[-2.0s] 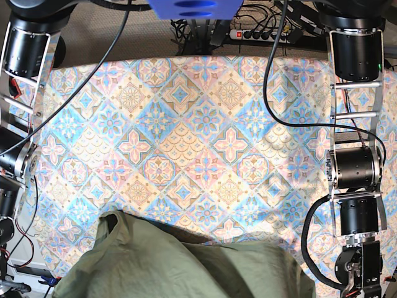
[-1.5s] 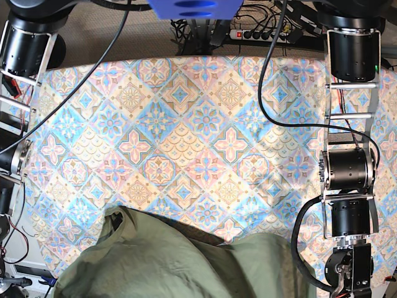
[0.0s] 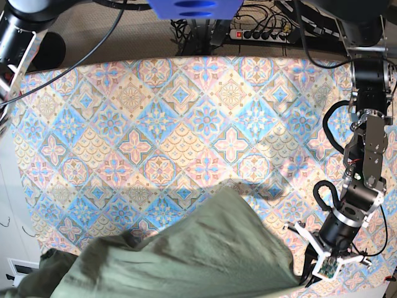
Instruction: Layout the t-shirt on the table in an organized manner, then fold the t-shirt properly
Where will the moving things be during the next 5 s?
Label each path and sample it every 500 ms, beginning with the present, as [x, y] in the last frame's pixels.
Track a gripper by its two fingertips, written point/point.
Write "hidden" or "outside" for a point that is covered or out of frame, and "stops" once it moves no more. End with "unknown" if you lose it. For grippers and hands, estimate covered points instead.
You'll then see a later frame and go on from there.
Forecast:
olive green t-shirt: [180, 258] [181, 234] [170, 246] [148, 270] [125, 281] [158, 225] [171, 197] [176, 179] [180, 159] [187, 147] [198, 141]
robot's left gripper: [310, 280]/[309, 280] [338, 265]/[337, 265] outside outside outside [338, 235]/[337, 235] [341, 183]/[340, 182] [330, 136]/[329, 135] [328, 100]/[327, 100] [329, 78]/[328, 77] [341, 80]/[340, 79]
robot's right gripper: outside outside outside outside outside outside [7, 193]/[6, 193] [16, 143]/[15, 143] [25, 94]/[24, 94] [33, 56]/[32, 57] [12, 30]/[11, 30]

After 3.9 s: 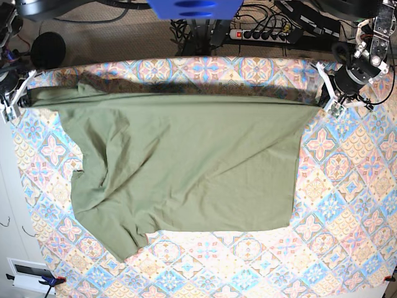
olive green t-shirt: [179, 161] [186, 150] [198, 142] [200, 141] stops
robot's left gripper: [327, 104]/[326, 104] [325, 80]/[325, 79] [344, 80]/[343, 79] [342, 81]/[341, 80] [342, 84]/[341, 83] [343, 88]/[342, 88] [342, 89]/[341, 88] [342, 88]/[341, 88] [342, 89]/[341, 88] [342, 89]/[341, 88] [342, 95]/[341, 94]
robot's right gripper: [24, 102]/[23, 102] [30, 62]/[29, 63] [10, 34]/[9, 34] [43, 41]/[43, 41] [95, 65]/[85, 71] [120, 66]/[111, 73] [132, 77]/[118, 87] [131, 70]/[118, 78] [144, 66]/[131, 74] [141, 66]/[130, 73] [134, 60]/[125, 73]

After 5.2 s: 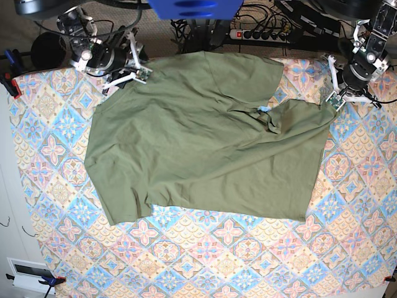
olive green t-shirt: [202, 140] [202, 140] [201, 141] [200, 141] [200, 141] [200, 141] [200, 141] [195, 137] [187, 138] [181, 138] [176, 139]
robot's left gripper: [342, 95]/[341, 94] [342, 95]/[341, 94] [340, 97]/[339, 97] [321, 82]/[320, 81] [326, 87]/[325, 86] [326, 87]/[325, 86] [326, 87]/[325, 86] [326, 87]/[325, 86] [319, 84]/[318, 83] [295, 89]/[295, 88] [293, 85]/[292, 85]
robot's right gripper: [138, 59]/[130, 73] [136, 61]/[131, 71] [103, 91]/[102, 92] [77, 103]/[76, 105] [103, 102]/[85, 115] [113, 90]/[98, 98] [120, 83]/[110, 88] [89, 92]/[88, 92] [64, 114]/[63, 114] [53, 139]/[52, 139] [42, 132]/[32, 133]

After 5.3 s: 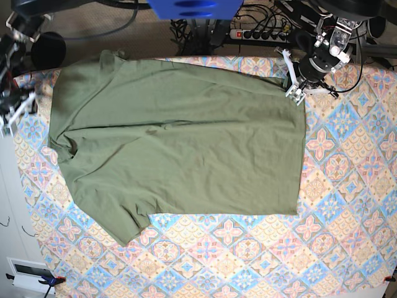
olive green t-shirt: [173, 139] [173, 139] [173, 139] [173, 139] [173, 139] [171, 139] [169, 143] [169, 150] [170, 145] stops
robot's left gripper: [293, 85]/[292, 85] [294, 86]/[293, 86] [296, 87]/[295, 86] [296, 87]/[295, 86] [304, 83]/[303, 83] [304, 86]/[304, 85] [299, 88]/[298, 87] [297, 87]/[296, 86] [298, 77]/[297, 76] [300, 81]/[299, 81] [300, 81]/[299, 80]
robot's right gripper: [34, 113]/[23, 115] [60, 76]/[50, 76] [66, 72]/[57, 71] [68, 72]/[67, 72] [63, 76]/[62, 76] [54, 77]/[54, 77] [43, 91]/[42, 91] [28, 101]/[28, 101] [26, 99]/[25, 99] [45, 95]/[39, 95] [59, 80]/[51, 78]

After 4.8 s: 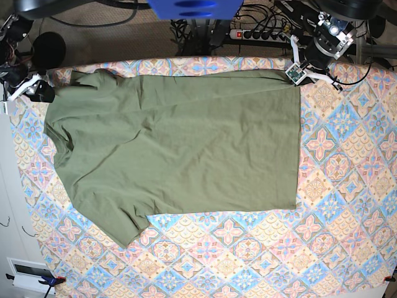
olive green t-shirt: [171, 145] [170, 145] [170, 145] [170, 147] [170, 152] [171, 163] stops
robot's left gripper: [300, 81]/[299, 80] [300, 81]/[299, 80] [300, 81]/[299, 80] [300, 86]/[299, 85] [291, 116]/[290, 115] [303, 153]/[302, 153] [305, 143]/[304, 143] [304, 140]/[303, 140] [308, 131]/[300, 129] [306, 122]/[289, 116] [306, 121]/[286, 115]
robot's right gripper: [55, 93]/[45, 93] [60, 79]/[52, 77] [70, 89]/[64, 86] [62, 108]/[62, 108] [58, 134]/[57, 134] [60, 139]/[60, 139] [57, 144]/[57, 143] [62, 147]/[61, 146] [63, 141]/[58, 136] [72, 147]/[64, 147] [79, 119]/[69, 120]

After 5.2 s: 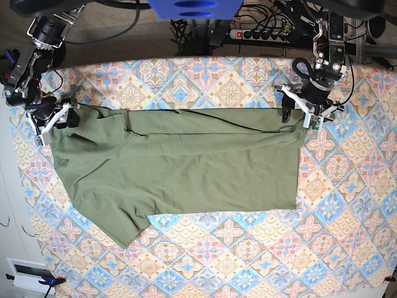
robot's left gripper: [307, 122]/[286, 116] [307, 125]/[286, 120] [307, 125]/[286, 120] [307, 126]/[287, 120] [307, 126]/[287, 120] [307, 126]/[286, 120] [307, 126]/[286, 120] [307, 126]/[286, 120] [306, 125]/[285, 120] [306, 125]/[286, 120] [307, 132]/[286, 128]
robot's right gripper: [78, 118]/[68, 119] [85, 108]/[73, 109] [90, 110]/[89, 110] [76, 135]/[75, 135] [81, 118]/[70, 117] [89, 108]/[77, 106] [89, 103]/[89, 103] [88, 126]/[88, 126] [86, 158]/[85, 158] [80, 121]/[80, 121] [66, 142]/[57, 142]

